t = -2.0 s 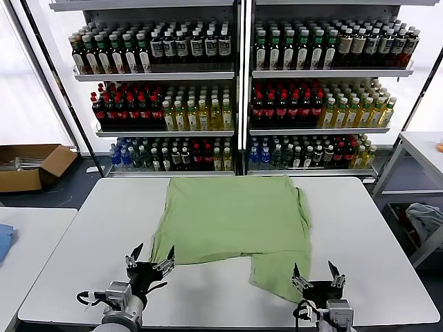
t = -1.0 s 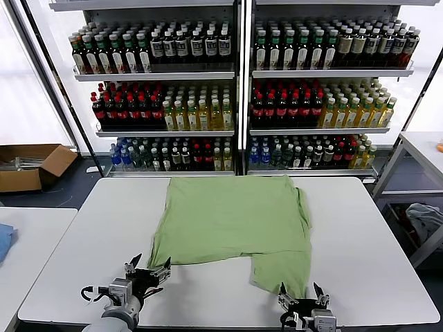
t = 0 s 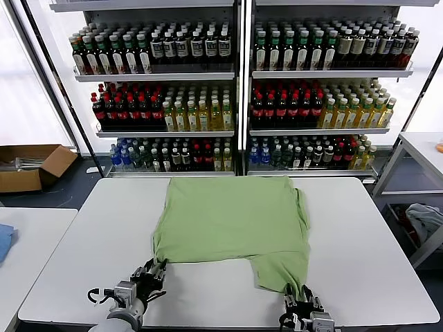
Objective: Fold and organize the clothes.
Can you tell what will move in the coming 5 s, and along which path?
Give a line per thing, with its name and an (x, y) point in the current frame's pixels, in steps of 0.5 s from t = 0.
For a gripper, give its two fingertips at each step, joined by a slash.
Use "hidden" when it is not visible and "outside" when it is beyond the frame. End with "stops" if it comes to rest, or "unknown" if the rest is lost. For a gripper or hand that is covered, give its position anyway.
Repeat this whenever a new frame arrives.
green polo shirt: (237, 223) (236, 223) (235, 222) (234, 215) (233, 206) stops
robot's left gripper: (153, 262)/(164, 263) (158, 260)/(160, 261) (160, 242)/(161, 242) (158, 228)/(159, 228) (161, 213)/(162, 213) (163, 204)/(165, 204) (153, 206)/(169, 206) (144, 211)/(169, 211) (141, 214)/(165, 213) (141, 215)/(165, 216) (143, 219)/(167, 220)
robot's right gripper: (299, 295)/(289, 294) (293, 290)/(291, 290) (294, 263)/(292, 263) (295, 230)/(293, 230) (291, 203)/(289, 202) (285, 196)/(280, 196) (286, 194)/(267, 191) (303, 205)/(278, 200) (313, 217)/(287, 213) (318, 223)/(292, 221) (316, 231)/(291, 229)

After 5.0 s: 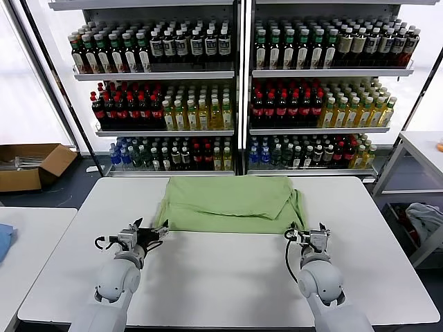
green polo shirt: (233, 204) (233, 204) (232, 205) (230, 210) (232, 229) (233, 241) (233, 246) stops
robot's left gripper: (143, 219)/(167, 220) (152, 225)/(164, 226) (156, 228)/(157, 228) (152, 231)/(154, 231) (146, 251)/(148, 251) (139, 271)/(141, 271) (128, 271)/(148, 270) (111, 239)/(145, 236) (132, 208)/(160, 207) (148, 195)/(172, 196) (152, 199)/(174, 200)
robot's right gripper: (316, 231)/(291, 229) (308, 235)/(295, 234) (302, 238)/(300, 238) (303, 241)/(301, 241) (312, 271)/(309, 271) (316, 287)/(310, 287) (337, 276)/(311, 273) (333, 222)/(304, 227) (319, 191)/(295, 198) (297, 178)/(277, 182) (283, 182)/(264, 185)

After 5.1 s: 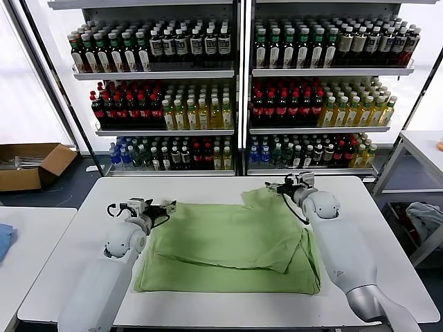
green polo shirt: (233, 246) (233, 246) (230, 245) (228, 244) (226, 243) (224, 243) (223, 248) (222, 254) (221, 258) stops
robot's left gripper: (153, 199)/(175, 200) (154, 204)/(175, 205) (161, 207)/(175, 208) (167, 207)/(169, 207) (164, 198)/(165, 198) (158, 200)/(159, 200) (155, 214)/(157, 214) (153, 229)/(154, 229) (152, 238)/(153, 238) (151, 241)/(155, 241) (138, 236)/(158, 239)
robot's right gripper: (281, 184)/(262, 186) (279, 190)/(260, 192) (274, 194)/(265, 195) (271, 197)/(269, 197) (273, 186)/(272, 186) (275, 188)/(273, 188) (283, 213)/(282, 213) (288, 230)/(286, 231) (289, 242)/(287, 242) (291, 249)/(288, 249) (307, 241)/(289, 244)

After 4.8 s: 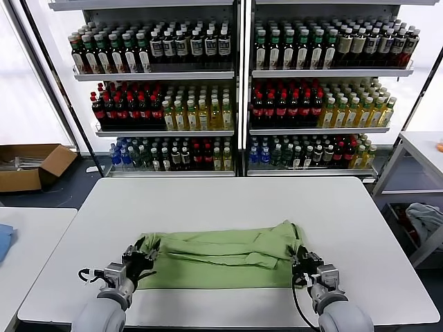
green polo shirt: (221, 259) (221, 259) (221, 259) (221, 259) (217, 259) (191, 259) (125, 255) (118, 254) (134, 255) (139, 256) (141, 256)
robot's left gripper: (144, 237)/(158, 240) (128, 238)/(156, 241) (127, 242)/(154, 240) (135, 249)/(154, 247) (142, 251)/(146, 250) (115, 249)/(117, 249) (28, 226)/(31, 226) (72, 224)/(74, 224) (130, 230)/(132, 231) (154, 233)/(156, 233) (166, 234)/(169, 234)
robot's right gripper: (300, 247)/(288, 249) (316, 233)/(288, 236) (319, 231)/(289, 234) (318, 230)/(289, 233) (320, 228)/(290, 231) (321, 225)/(291, 228) (318, 224)/(289, 227) (320, 228)/(290, 231) (321, 234)/(291, 236) (318, 238)/(288, 241) (317, 241)/(287, 243)

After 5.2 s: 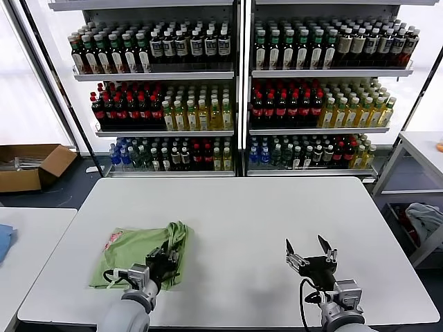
green polo shirt: (142, 257) (142, 257) (142, 257) (142, 257) (142, 257) (142, 257) (141, 257) (103, 247) (57, 235) (102, 240) (147, 244)
robot's left gripper: (169, 239)/(176, 240) (188, 234)/(209, 233) (127, 224)/(155, 222) (94, 235)/(123, 233) (96, 247)/(123, 243) (106, 250)/(124, 246) (116, 250)/(119, 250) (90, 244)/(92, 244) (26, 214)/(28, 214) (91, 208)/(93, 209) (171, 230)/(173, 231)
robot's right gripper: (315, 241)/(285, 244) (309, 240)/(279, 242) (308, 234)/(279, 237) (309, 233)/(280, 236) (308, 234)/(279, 238) (306, 234)/(277, 238) (307, 233)/(278, 237) (309, 231)/(279, 235) (308, 232)/(279, 236) (309, 239)/(280, 243) (310, 243)/(281, 246)

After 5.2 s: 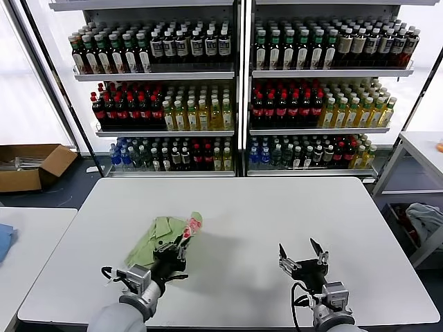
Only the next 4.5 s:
green polo shirt: (165, 246) (173, 249) (182, 252) (185, 253) (185, 253) (187, 253) (204, 248) (228, 241) (235, 239) (235, 239)
robot's left gripper: (183, 233)/(186, 234) (190, 223)/(208, 227) (171, 216)/(198, 217) (138, 217)/(167, 217) (130, 219)/(159, 218) (126, 222)/(155, 219) (126, 225)/(156, 221) (132, 227)/(161, 224) (135, 231)/(165, 227) (136, 233)/(165, 230)
robot's right gripper: (308, 244)/(279, 248) (303, 250)/(274, 253) (280, 247)/(253, 249) (243, 251)/(220, 249) (225, 257)/(208, 255) (220, 257)/(217, 257) (237, 245)/(235, 245) (266, 239)/(264, 239) (276, 226)/(259, 228) (272, 237)/(245, 239)

